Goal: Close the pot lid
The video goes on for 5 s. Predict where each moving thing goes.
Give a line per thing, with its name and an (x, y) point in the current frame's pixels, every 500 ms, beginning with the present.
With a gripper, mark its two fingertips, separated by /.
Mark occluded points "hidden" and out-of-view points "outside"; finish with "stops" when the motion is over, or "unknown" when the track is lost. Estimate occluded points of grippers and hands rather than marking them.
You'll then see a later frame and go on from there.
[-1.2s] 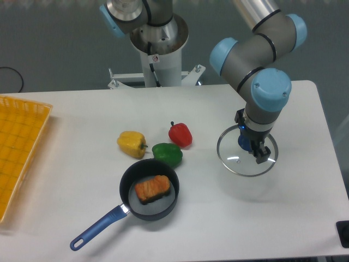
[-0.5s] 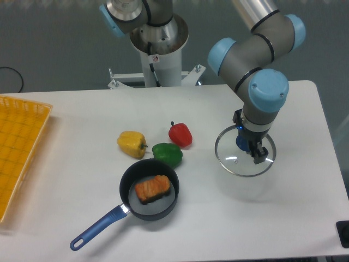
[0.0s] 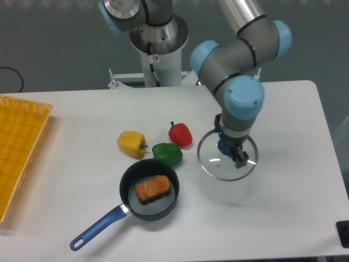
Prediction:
glass lid with blue knob: (227, 154) (198, 160) (184, 166) (170, 171) (156, 177) (151, 181) (149, 183) (149, 184) (149, 186) stops
gripper: (233, 158)/(224, 141) (203, 164)/(195, 148) (179, 166)/(171, 150) (167, 172)/(158, 156) (161, 181)/(152, 164) (156, 185)/(147, 168) (153, 187)/(143, 171) (153, 188)/(144, 172) stops

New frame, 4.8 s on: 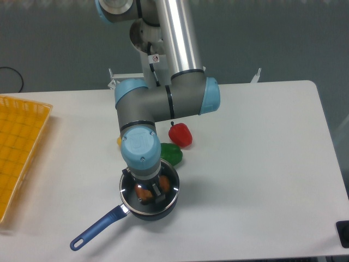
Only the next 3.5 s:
gripper: (154, 190)/(145, 174) (154, 191)/(145, 174) (154, 190)/(145, 174) (154, 191)/(144, 173) (155, 194)/(141, 168) (159, 190)/(144, 163) (204, 177)/(188, 152) (250, 161)/(238, 134)

